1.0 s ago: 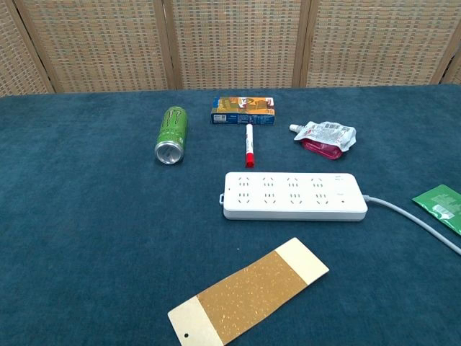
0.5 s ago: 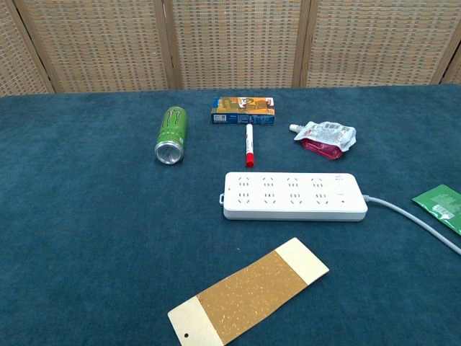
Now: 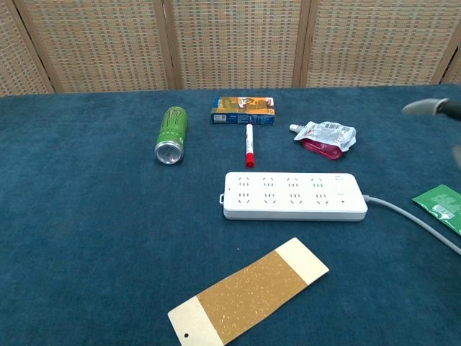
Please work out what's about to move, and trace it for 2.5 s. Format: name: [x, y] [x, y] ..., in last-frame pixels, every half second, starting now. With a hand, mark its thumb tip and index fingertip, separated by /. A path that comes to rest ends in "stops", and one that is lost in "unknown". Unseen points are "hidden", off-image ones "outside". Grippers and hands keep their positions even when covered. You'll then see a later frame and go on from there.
robot hand: [454, 149]/[403, 110] [390, 171]/[351, 163] [374, 183]/[339, 182] [373, 191]/[338, 192] [370, 179]/[336, 180] [370, 130]/[332, 130]

